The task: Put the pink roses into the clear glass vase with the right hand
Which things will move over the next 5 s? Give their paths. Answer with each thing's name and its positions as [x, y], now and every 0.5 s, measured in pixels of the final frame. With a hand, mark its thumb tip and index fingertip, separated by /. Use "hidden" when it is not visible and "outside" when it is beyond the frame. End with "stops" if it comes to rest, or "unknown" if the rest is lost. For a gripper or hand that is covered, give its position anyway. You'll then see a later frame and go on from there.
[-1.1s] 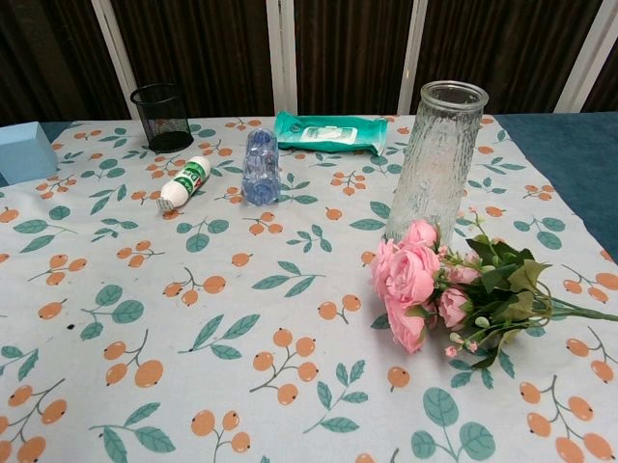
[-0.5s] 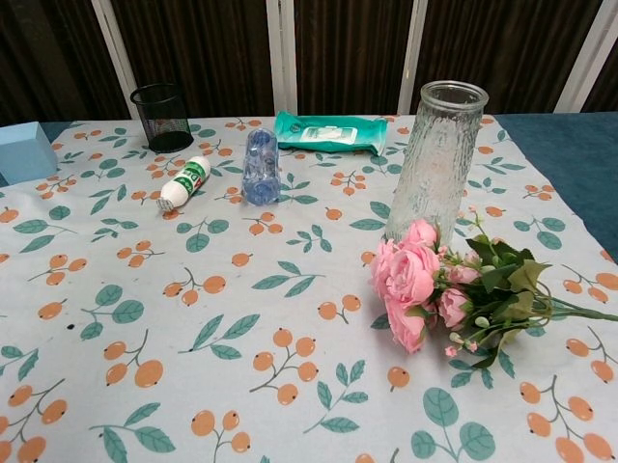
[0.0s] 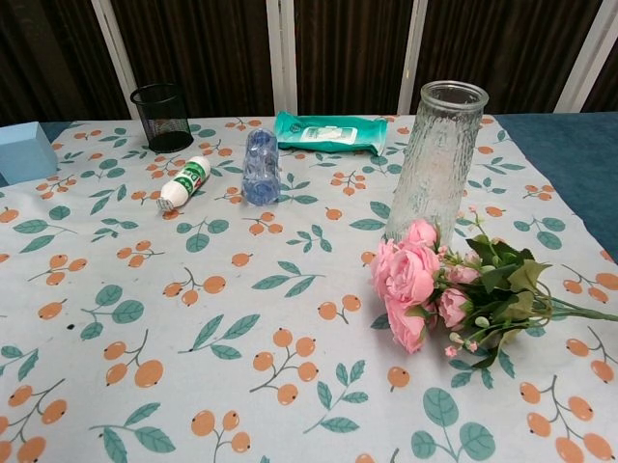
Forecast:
pink rose bouquet: [465, 289] [465, 289] [465, 291] [461, 292] [472, 236] [548, 29] hidden [595, 25] [524, 29] [489, 31] [470, 30]
five-fingered robot hand with orange fingertips: outside [556, 310]/[496, 184] [505, 341]/[455, 228] [479, 347]/[441, 261] [472, 274]/[453, 221] [536, 55]/[526, 10] outside outside outside outside outside

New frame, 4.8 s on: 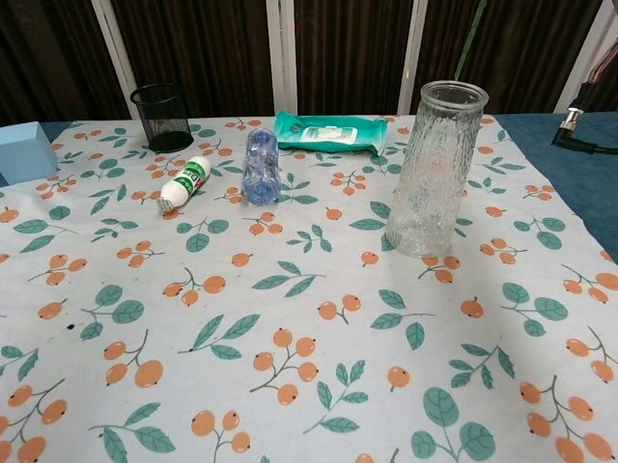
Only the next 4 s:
pink rose bouquet: [473, 29] [466, 31] [492, 14] [489, 28] [475, 41] [469, 56] [473, 58] [488, 56] [491, 60]
five-fingered robot hand with orange fingertips: outside outside outside [477, 5]/[491, 2] [455, 12]/[471, 10] [444, 35]/[463, 30] [448, 55]/[468, 42] [443, 77]/[473, 51] [481, 125]/[508, 65]

